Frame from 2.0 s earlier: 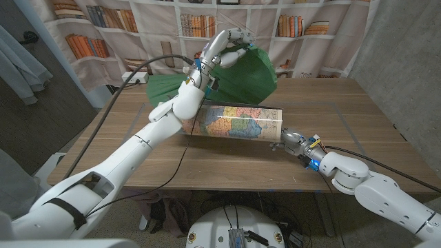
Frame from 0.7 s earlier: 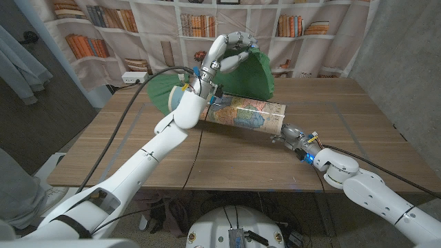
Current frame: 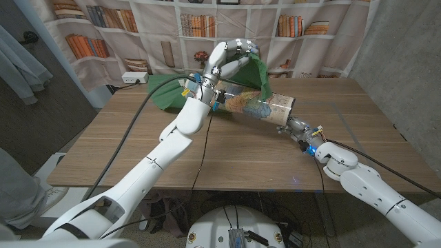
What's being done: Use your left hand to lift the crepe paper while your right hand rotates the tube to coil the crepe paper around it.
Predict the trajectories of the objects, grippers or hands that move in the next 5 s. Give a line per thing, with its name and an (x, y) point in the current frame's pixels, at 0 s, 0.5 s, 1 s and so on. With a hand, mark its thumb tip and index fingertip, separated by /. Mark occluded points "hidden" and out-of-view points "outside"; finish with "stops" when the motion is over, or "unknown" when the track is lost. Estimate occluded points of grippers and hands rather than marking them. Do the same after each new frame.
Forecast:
map-printed tube: (239, 100) (243, 91) (247, 82) (252, 78) (258, 74) (264, 71) (269, 71) (272, 71) (275, 69) (277, 64) (277, 58)
green crepe paper: (217, 82) (220, 81) (224, 81) (230, 80) (238, 80) (250, 83) (258, 84) (262, 87) (264, 89) (266, 87) (266, 84)
left robot hand: (249, 59)/(258, 53) (252, 64)/(260, 58) (254, 70)/(262, 62) (256, 75)/(263, 67) (257, 81)/(263, 74) (256, 90)/(261, 83) (251, 98)/(255, 91) (245, 103)/(248, 95) (243, 108)/(245, 101) (241, 114)/(243, 106) (238, 119)/(240, 111)
right robot hand: (278, 128)/(278, 114) (279, 124)/(280, 109) (280, 119)/(283, 104) (283, 116)/(287, 101) (288, 113)/(292, 99) (293, 110)/(297, 97) (298, 109)/(302, 95) (302, 108)/(305, 95) (306, 107)/(308, 94) (309, 104)/(311, 90) (309, 101)/(313, 86)

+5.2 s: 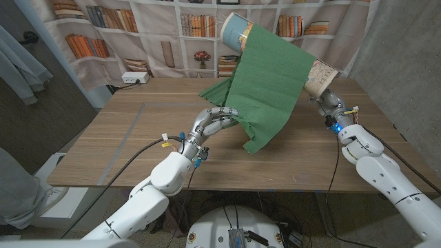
map-printed tube: (277, 56) (274, 54) (270, 53) (266, 52) (261, 54) (255, 56) (249, 57) (242, 63) (233, 72) (227, 83) (231, 95)
green crepe paper: (265, 83) (261, 80) (257, 76) (252, 74) (248, 75) (242, 74) (238, 75) (236, 78) (232, 82) (234, 90) (240, 98)
left robot hand: (237, 121)/(238, 114) (228, 119)/(229, 113) (219, 118)/(221, 111) (215, 117)/(216, 111) (211, 117)/(213, 112) (205, 116)/(207, 111) (200, 117)/(203, 111) (198, 116)/(201, 110) (197, 112)/(201, 107) (196, 105)/(200, 101) (193, 100)/(196, 95)
right robot hand: (309, 100)/(314, 85) (308, 100)/(313, 84) (306, 99)/(312, 84) (304, 100)/(311, 84) (301, 102)/(307, 86) (297, 104)/(304, 89) (293, 105)/(301, 90) (288, 108)/(297, 93) (283, 113)/(291, 98) (278, 118)/(287, 103) (282, 125)/(288, 110)

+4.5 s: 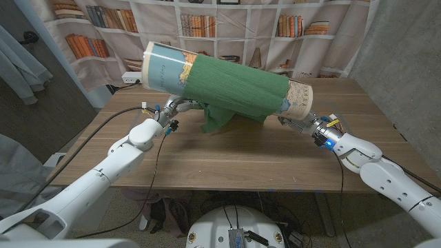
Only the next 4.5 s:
map-printed tube: (227, 83) (231, 95) (234, 104) (233, 114) (234, 122) (236, 127) (238, 132) (238, 130) (240, 129) (243, 127)
green crepe paper: (234, 90) (240, 98) (245, 104) (243, 111) (241, 115) (239, 117) (238, 120) (237, 118) (238, 116) (242, 114)
left robot hand: (196, 105)/(200, 101) (193, 100)/(196, 95) (190, 96)/(193, 90) (189, 93)/(191, 85) (190, 92)/(192, 84) (191, 93)/(193, 85) (193, 94)/(194, 85) (192, 92)/(193, 84) (193, 92)/(194, 83) (196, 91)/(197, 83)
right robot hand: (278, 118)/(287, 103) (282, 125)/(288, 110) (285, 130)/(290, 115) (288, 133)/(291, 119) (289, 136)/(289, 122) (287, 138)/(286, 125) (286, 141)/(283, 128) stops

